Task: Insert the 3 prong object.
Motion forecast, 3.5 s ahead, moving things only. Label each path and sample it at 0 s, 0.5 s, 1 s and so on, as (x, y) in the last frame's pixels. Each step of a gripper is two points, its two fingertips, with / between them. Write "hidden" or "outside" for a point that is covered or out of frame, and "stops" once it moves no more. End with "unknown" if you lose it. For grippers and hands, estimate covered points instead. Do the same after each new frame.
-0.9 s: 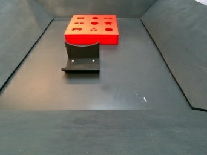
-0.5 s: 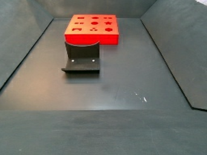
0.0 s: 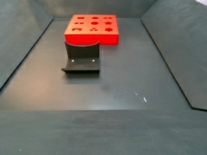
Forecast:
brown three-prong peg: hidden hidden (93, 2) (90, 7) (90, 11) (90, 14) (92, 15) (95, 16)
robot gripper: outside outside outside (85, 3)/(94, 2) (84, 9)/(93, 8) (85, 12)/(93, 10) (87, 13)/(94, 12) (91, 15)/(98, 13)

